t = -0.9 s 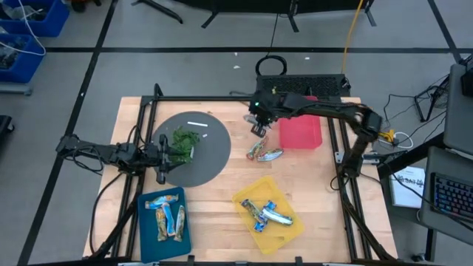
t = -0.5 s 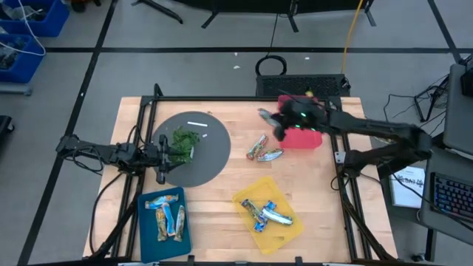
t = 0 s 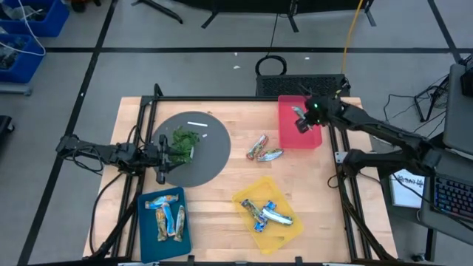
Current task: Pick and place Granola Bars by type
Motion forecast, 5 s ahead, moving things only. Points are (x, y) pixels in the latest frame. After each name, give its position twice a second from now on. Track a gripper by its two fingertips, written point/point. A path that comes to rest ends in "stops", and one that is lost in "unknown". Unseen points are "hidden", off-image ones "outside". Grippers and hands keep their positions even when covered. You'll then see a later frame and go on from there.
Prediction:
brown and silver granola bar: (257, 147) (257, 147) (257, 147) (257, 147) (257, 147) (257, 147) (258, 147) (257, 140) (275, 121) (288, 129) (301, 137)
robot's right gripper: (304, 112)/(304, 112) (302, 110)/(303, 109) (274, 126)/(276, 122) (267, 144)/(267, 138) (265, 143)/(265, 136) (263, 140)/(263, 133) (262, 144)/(263, 138) (259, 138)/(259, 138) (293, 114)/(293, 114) (305, 129)/(305, 129) (292, 129)/(297, 124)

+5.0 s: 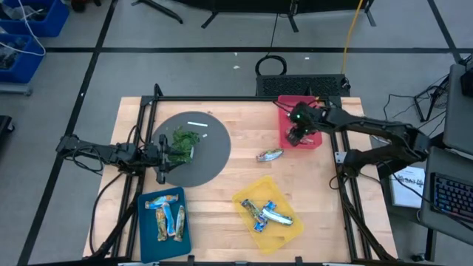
silver and blue granola bar: (270, 155) (270, 155) (270, 155) (268, 155) (267, 143) (273, 126) (281, 131) (285, 133) stops
robot's right gripper: (292, 129)/(297, 124) (274, 148)/(276, 141) (272, 155)/(273, 148) (273, 153)/(273, 151) (258, 150)/(258, 150) (290, 122)/(290, 122) (296, 131)/(296, 130) (288, 123)/(292, 120) (299, 126)/(301, 122) (299, 129)/(300, 126) (297, 133)/(298, 129)

